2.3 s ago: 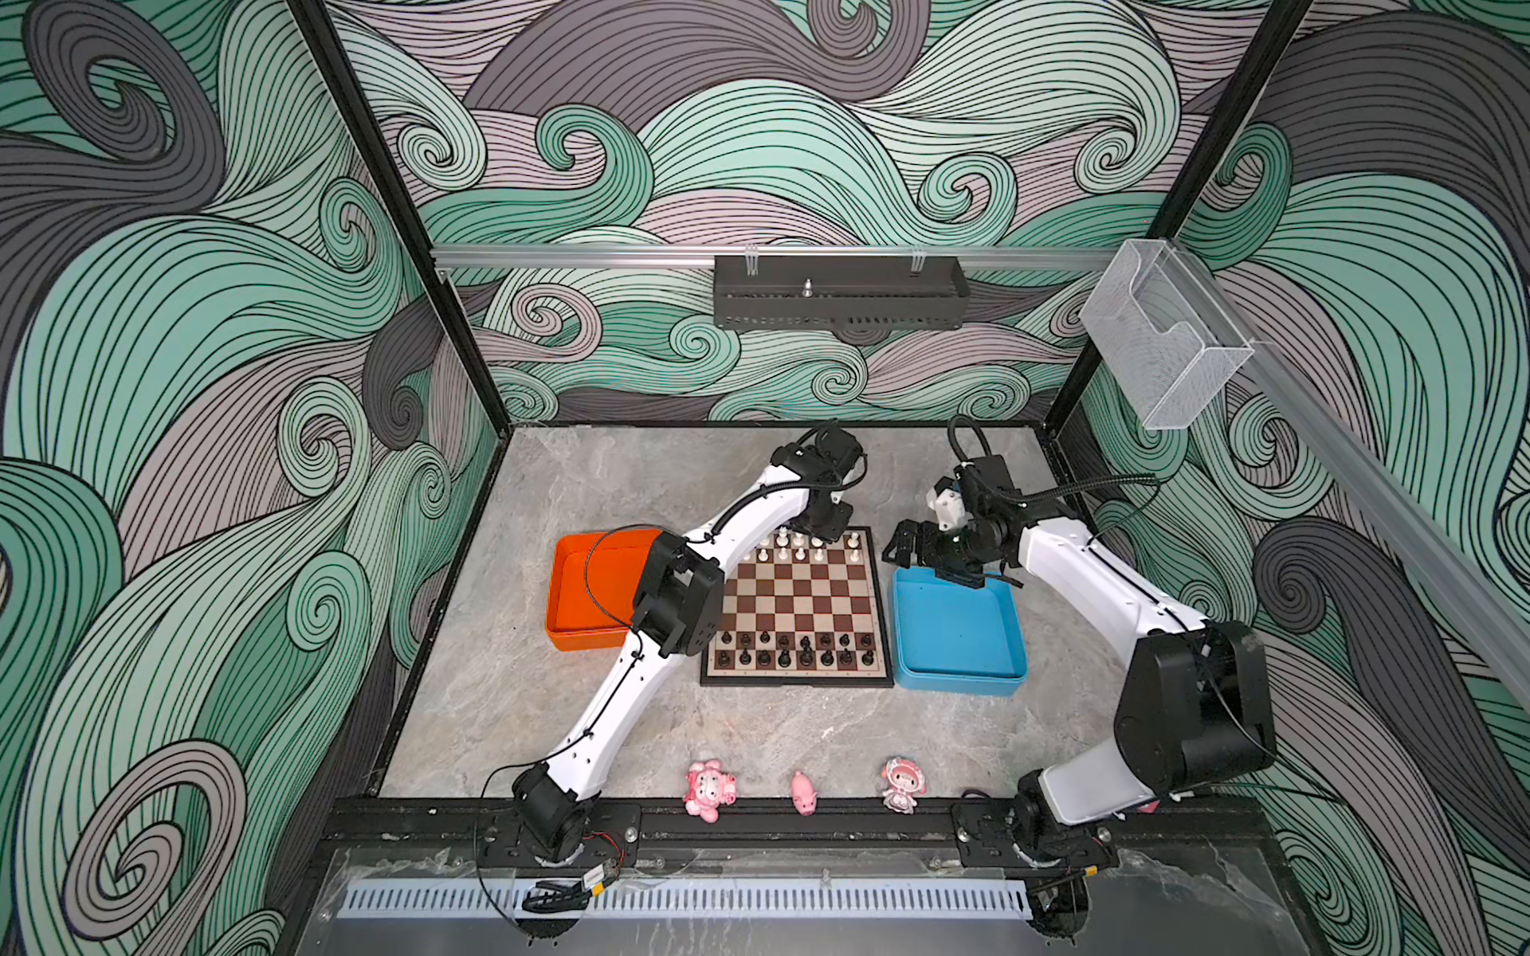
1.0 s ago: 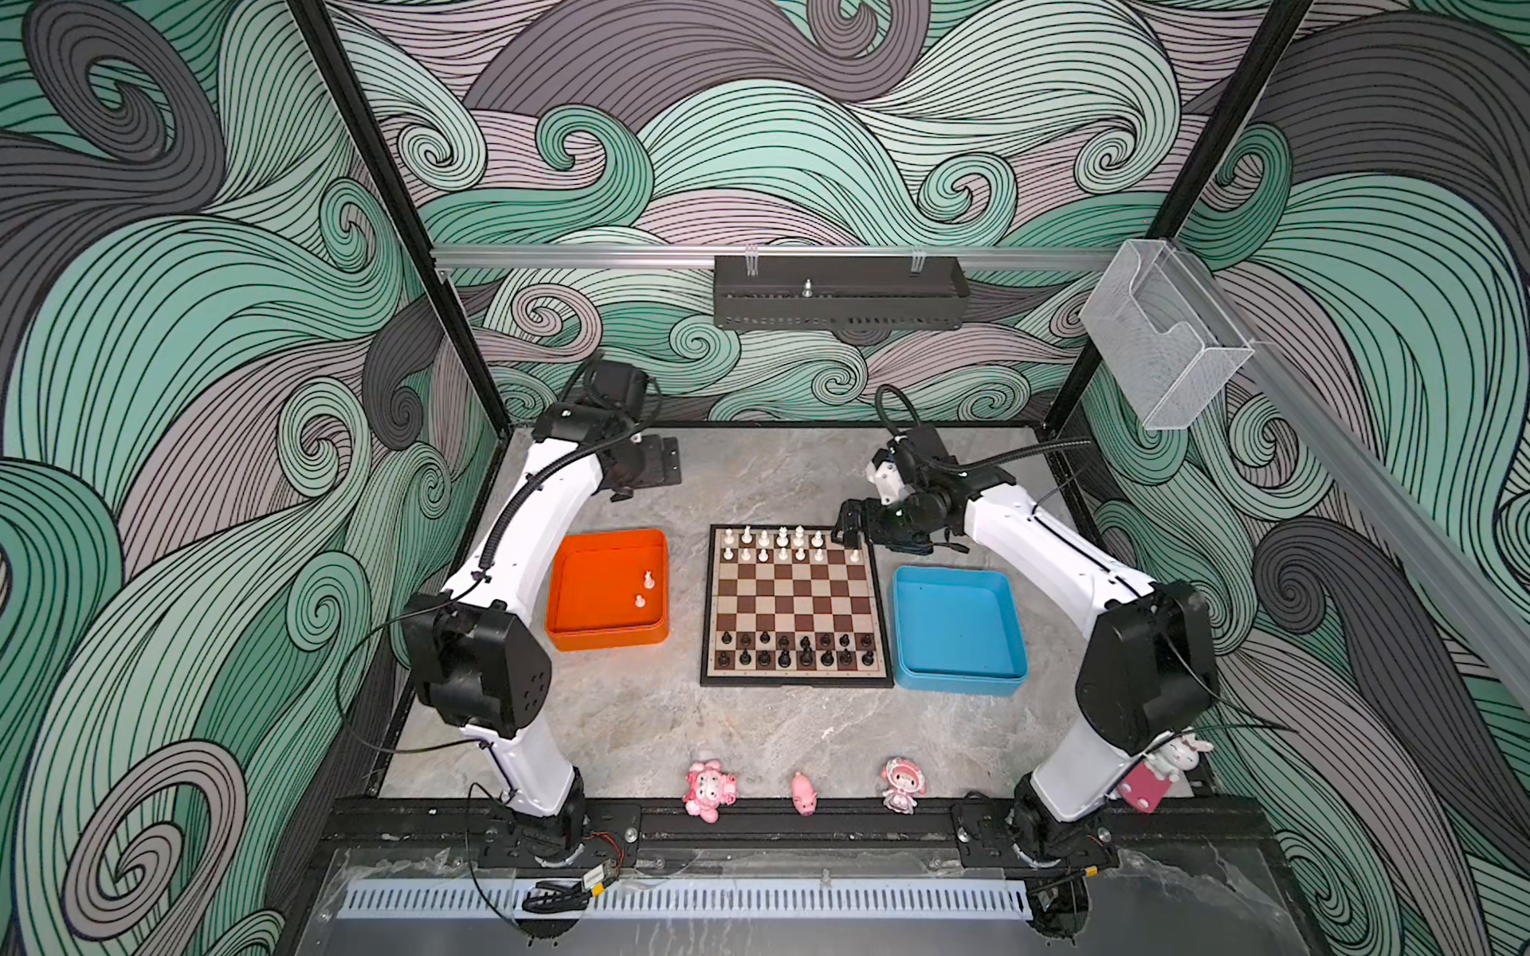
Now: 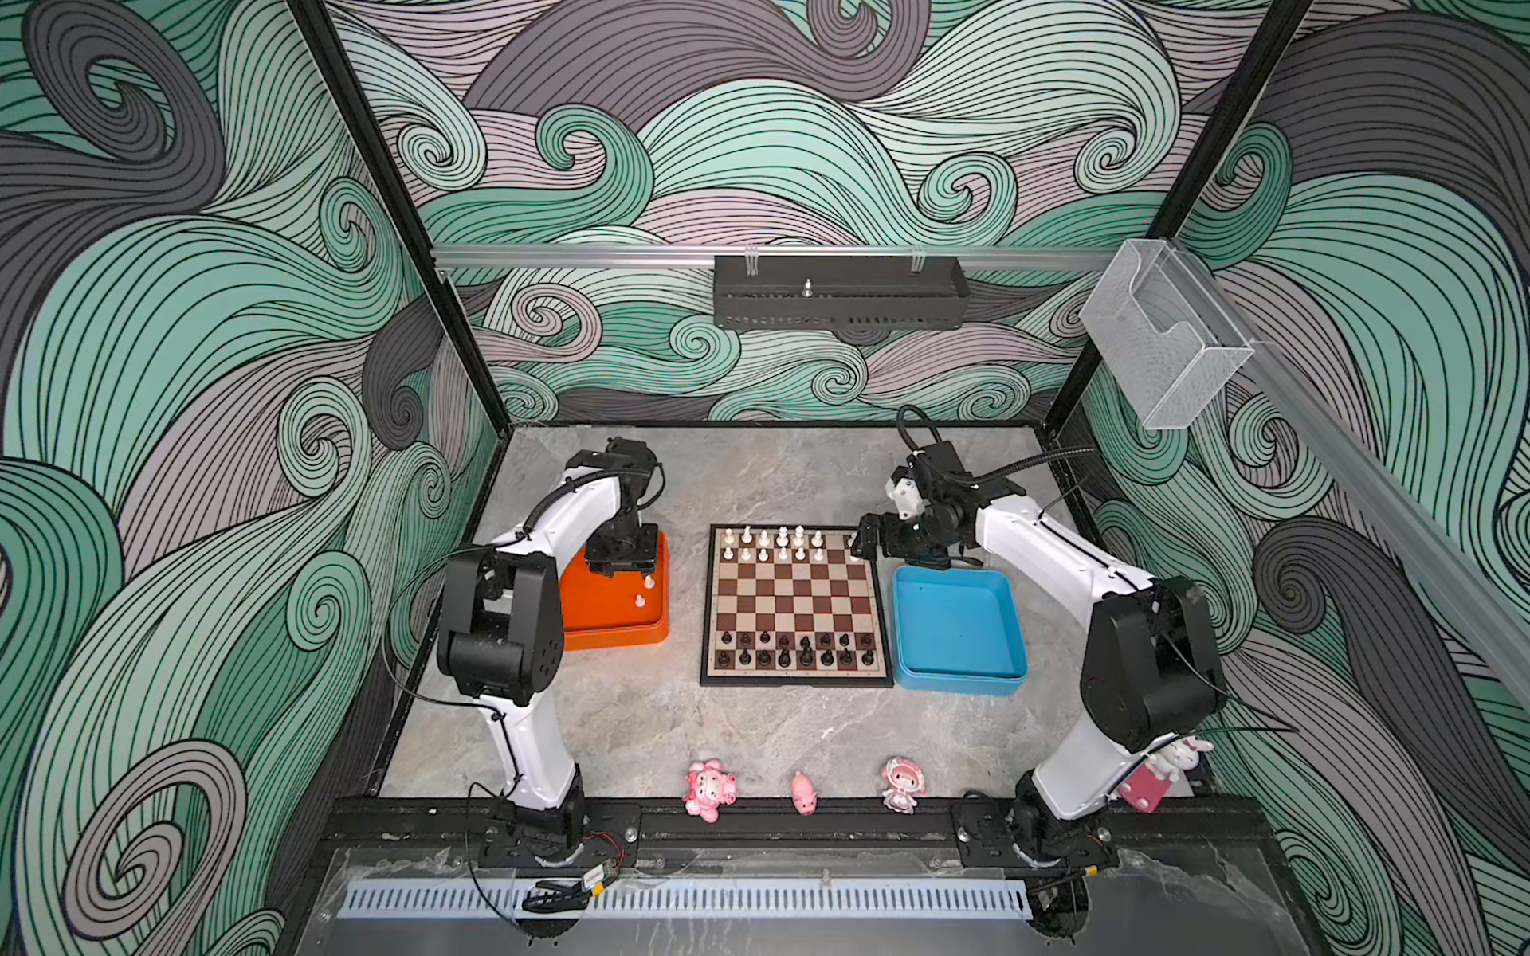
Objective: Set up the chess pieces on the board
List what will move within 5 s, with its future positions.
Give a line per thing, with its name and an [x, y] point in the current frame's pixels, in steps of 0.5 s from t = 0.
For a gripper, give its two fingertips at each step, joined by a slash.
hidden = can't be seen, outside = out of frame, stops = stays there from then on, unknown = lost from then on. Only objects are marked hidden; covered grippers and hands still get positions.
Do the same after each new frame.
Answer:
white chess knight: [648, 578] [648, 578] [648, 578] [648, 578] [653, 562] [688, 527] [797, 525] [829, 531] stops
robot's left gripper: [611, 575]/[642, 575] [626, 571]/[652, 573] [636, 576]/[657, 577] [643, 579]/[653, 579] [644, 578]/[647, 578] [686, 514]/[689, 514] [793, 520]/[796, 521] [833, 517]/[836, 518] [844, 526]/[846, 527] stops
robot's right gripper: [853, 552]/[904, 559] [865, 554]/[915, 564] [869, 553]/[919, 564] [869, 554]/[919, 565] [869, 554]/[919, 565] [870, 552]/[920, 563] [877, 546]/[927, 557] [884, 547]/[935, 560] stops

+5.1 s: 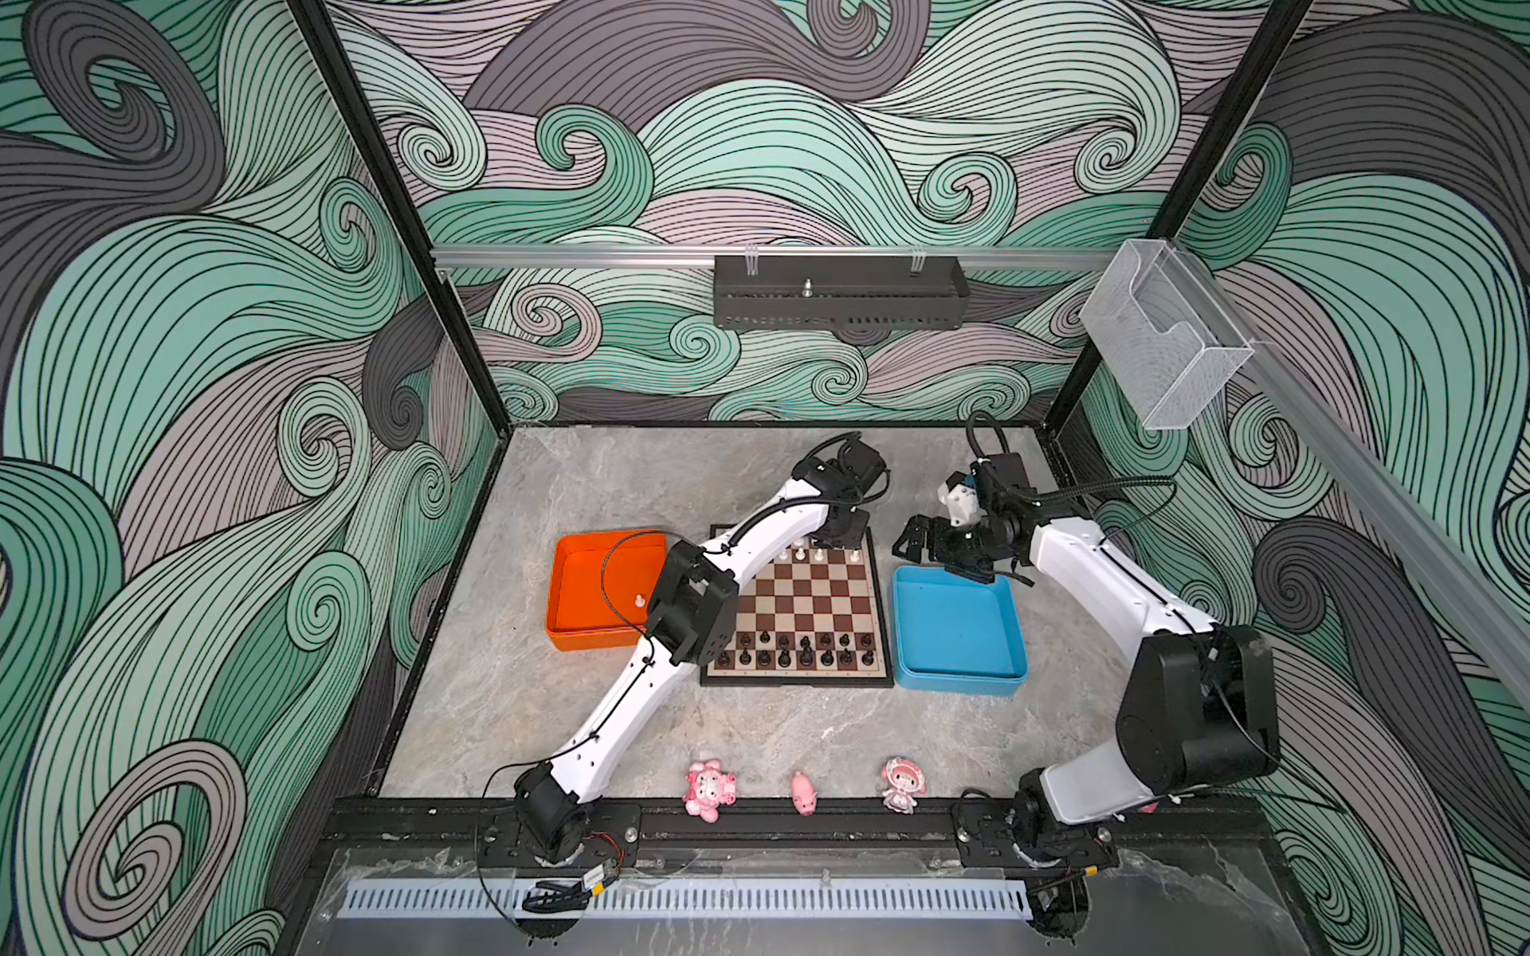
robot's left gripper: [837, 536]/[840, 537] [837, 536]/[839, 537] [836, 536]/[838, 537] [836, 537]/[838, 538] [831, 538]/[840, 542] [831, 539]/[844, 544] [835, 528]/[852, 533] [819, 498]/[858, 513] [673, 485]/[733, 489] [594, 564]/[646, 556] [612, 590]/[645, 585]
robot's right gripper: [895, 550]/[944, 566] [895, 550]/[944, 566] [895, 552]/[944, 568] [895, 553]/[944, 569] [895, 553]/[944, 569] [895, 553]/[944, 569] [895, 553]/[944, 569] [896, 550]/[945, 566] [897, 549]/[946, 564] [871, 551]/[919, 562] [861, 552]/[910, 562]

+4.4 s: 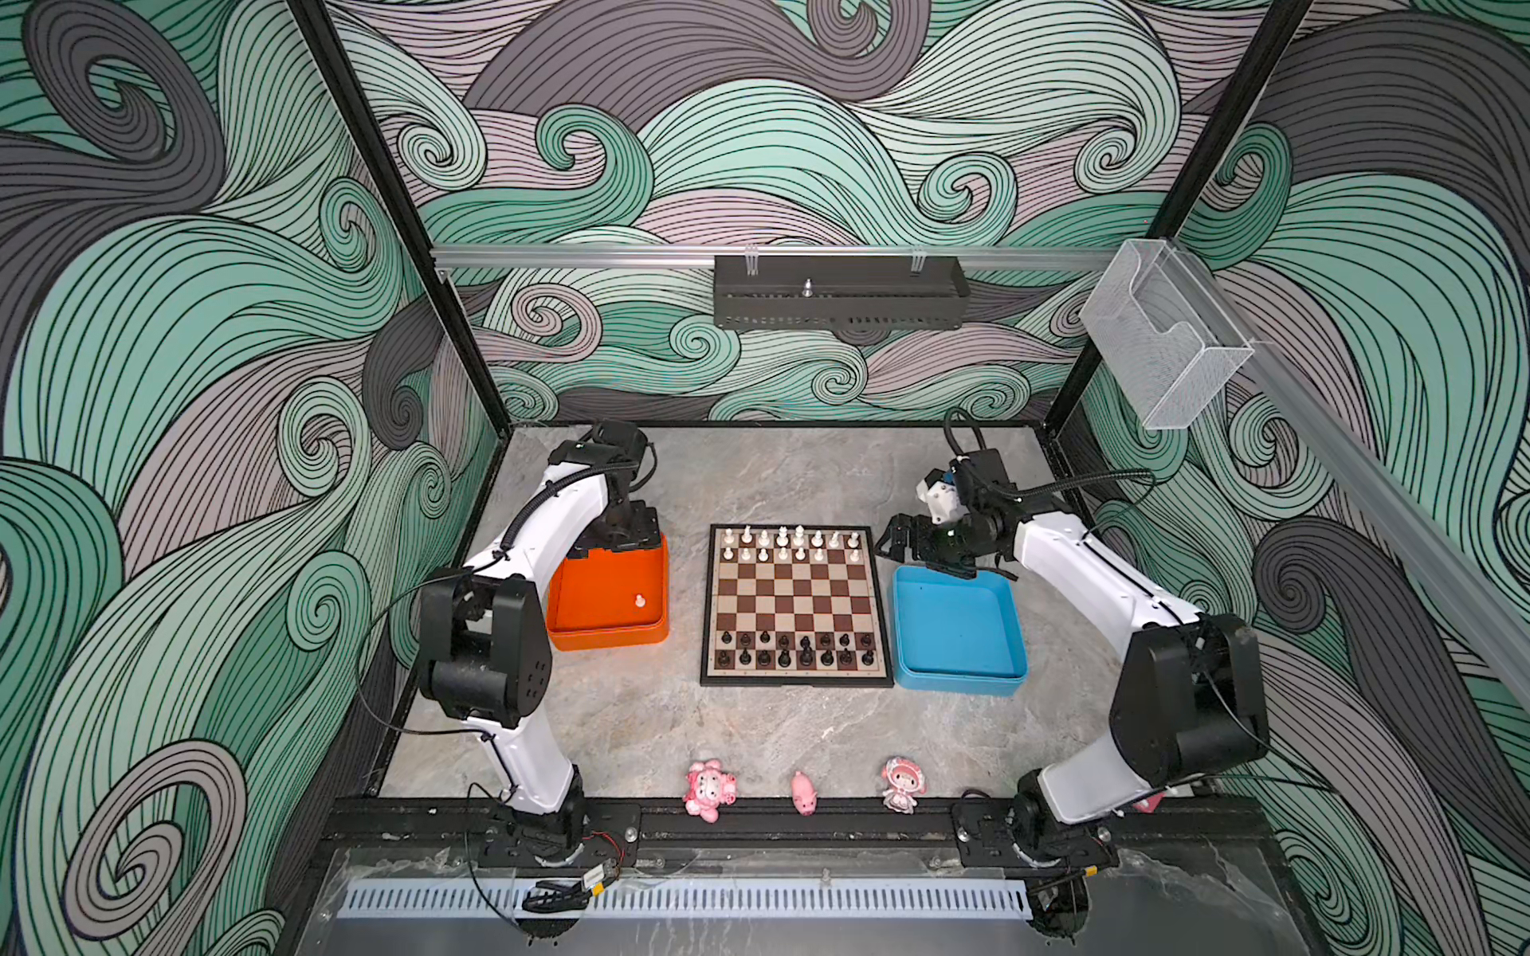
white chess pawn: [641, 600] [641, 600] [641, 600] [641, 600] [641, 600] [641, 600] [638, 596] [650, 568] [756, 514] [820, 545] [831, 553]
robot's left gripper: [589, 555]/[645, 547] [609, 590]/[645, 585] [622, 595]/[642, 591] [627, 598]/[642, 595] [632, 599]/[645, 597] [635, 599]/[644, 598] [634, 602]/[639, 601] [631, 565]/[637, 564] [759, 510]/[764, 511] [821, 539]/[827, 540] [838, 544]/[844, 545]

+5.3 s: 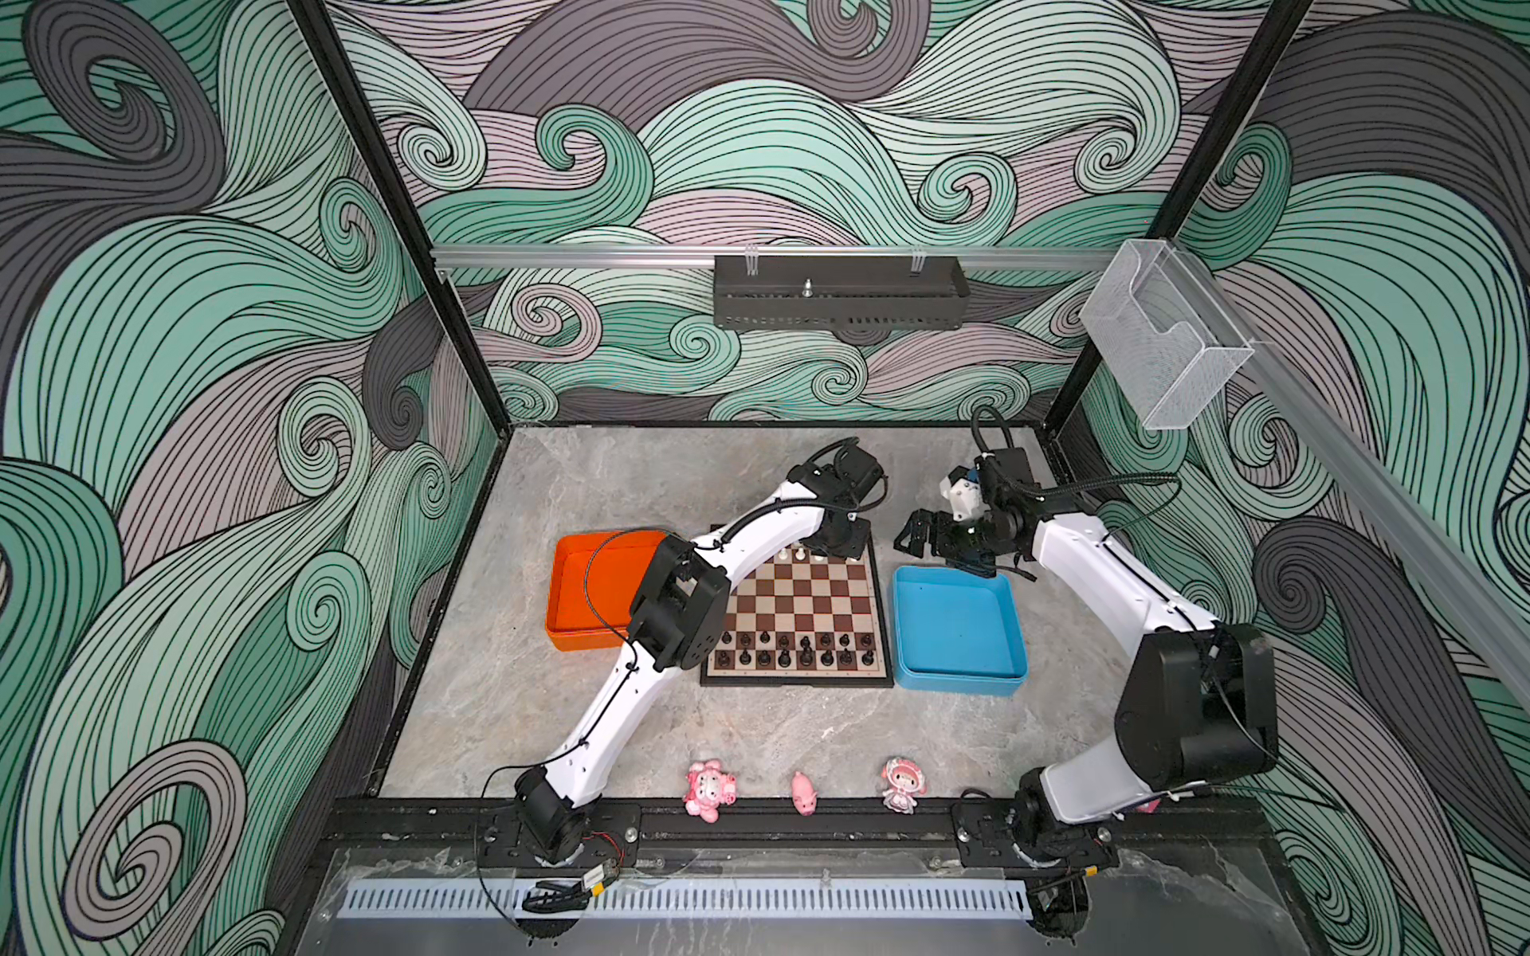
robot's left gripper: [840, 549]/[846, 551] [838, 548]/[844, 550] [836, 552]/[843, 554] [835, 551]/[844, 554] [835, 544]/[852, 549] [840, 527]/[860, 534] [826, 502]/[866, 514] [728, 489]/[771, 494] [612, 505]/[656, 496] stops
robot's right gripper: [897, 545]/[946, 560] [896, 545]/[945, 560] [897, 544]/[945, 560] [897, 544]/[946, 560] [897, 544]/[946, 560] [898, 543]/[946, 559] [897, 538]/[947, 551] [844, 522]/[891, 526] [810, 525]/[854, 528] [791, 530]/[835, 541] [787, 530]/[830, 543]

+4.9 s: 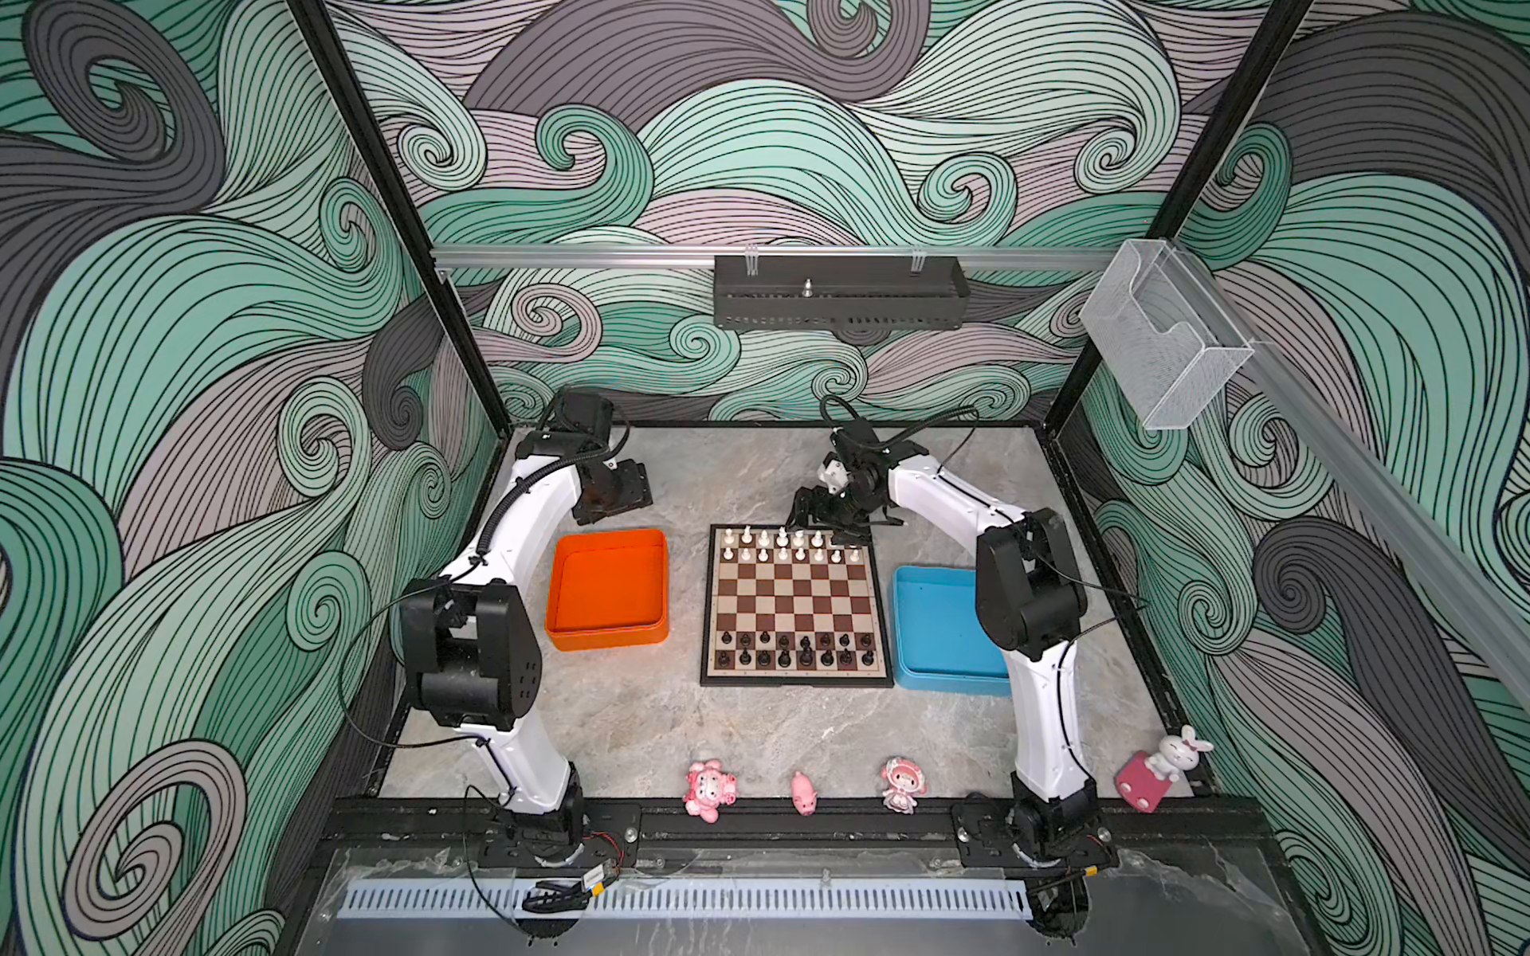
robot's left gripper: [606, 511]/[647, 498] [606, 511]/[647, 498] [610, 513]/[650, 500] [607, 512]/[649, 499] [588, 501]/[637, 484] [527, 468]/[583, 449] [517, 485]/[581, 478] [547, 535]/[609, 535] [555, 554]/[614, 550] stops
robot's right gripper: [787, 528]/[831, 541] [786, 529]/[830, 541] [789, 518]/[834, 531] [824, 497]/[871, 510] [903, 500]/[955, 515] [954, 487]/[1011, 505] [965, 504]/[1023, 518] [967, 522]/[1027, 533] [961, 541]/[1021, 545] [963, 546]/[1021, 553] [943, 547]/[998, 547]

